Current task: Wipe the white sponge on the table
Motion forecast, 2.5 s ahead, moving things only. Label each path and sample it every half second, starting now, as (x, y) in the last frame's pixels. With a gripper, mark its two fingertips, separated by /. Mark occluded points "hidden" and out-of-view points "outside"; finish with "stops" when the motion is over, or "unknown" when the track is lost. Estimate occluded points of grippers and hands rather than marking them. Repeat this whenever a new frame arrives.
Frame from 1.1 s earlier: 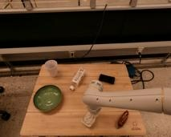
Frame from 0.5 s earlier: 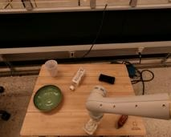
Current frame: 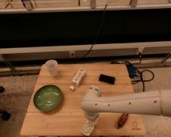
white sponge: (89, 127) (84, 119) (81, 112) (83, 111) (89, 109) (94, 107)
robot's right gripper: (90, 123)/(89, 122) (84, 115)/(83, 114) (83, 109)/(82, 109) (86, 104)/(85, 104) (92, 102)/(92, 101) (96, 105)/(95, 104)

